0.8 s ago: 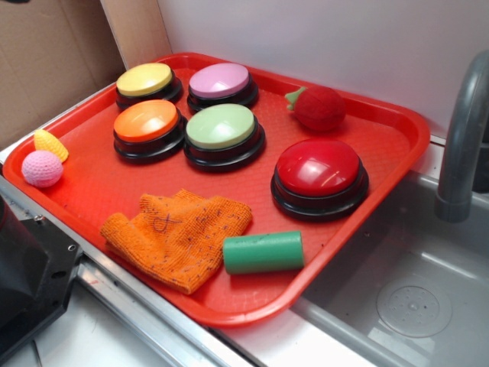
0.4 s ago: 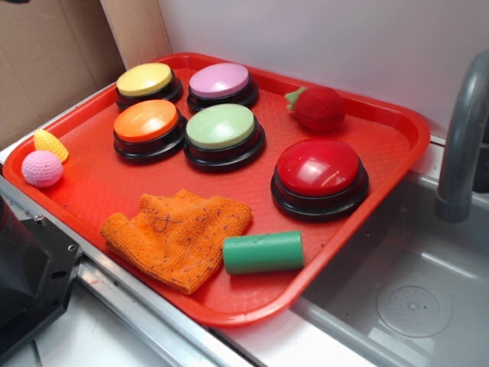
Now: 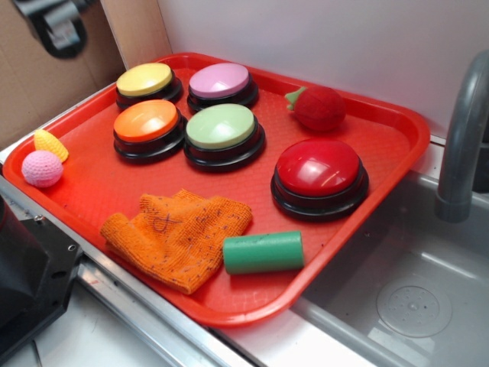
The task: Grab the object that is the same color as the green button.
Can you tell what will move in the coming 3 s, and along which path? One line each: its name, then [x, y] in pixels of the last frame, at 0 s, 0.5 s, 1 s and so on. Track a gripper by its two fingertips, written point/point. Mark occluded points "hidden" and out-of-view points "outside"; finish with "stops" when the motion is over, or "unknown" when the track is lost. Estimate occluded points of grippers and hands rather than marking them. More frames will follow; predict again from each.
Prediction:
green cylinder: [264, 252] [264, 252] [264, 252] [264, 252] [265, 248] [254, 233] [218, 177]
orange cloth: [176, 238] [176, 238] [176, 238] [176, 238] [176, 238] [170, 236] [153, 216]
robot's right gripper: [58, 27]/[79, 52] [167, 102]/[181, 143] [224, 181]/[238, 231] [249, 230]/[262, 285] [256, 243]/[268, 291] [251, 245]/[263, 284] [201, 178]/[224, 211]

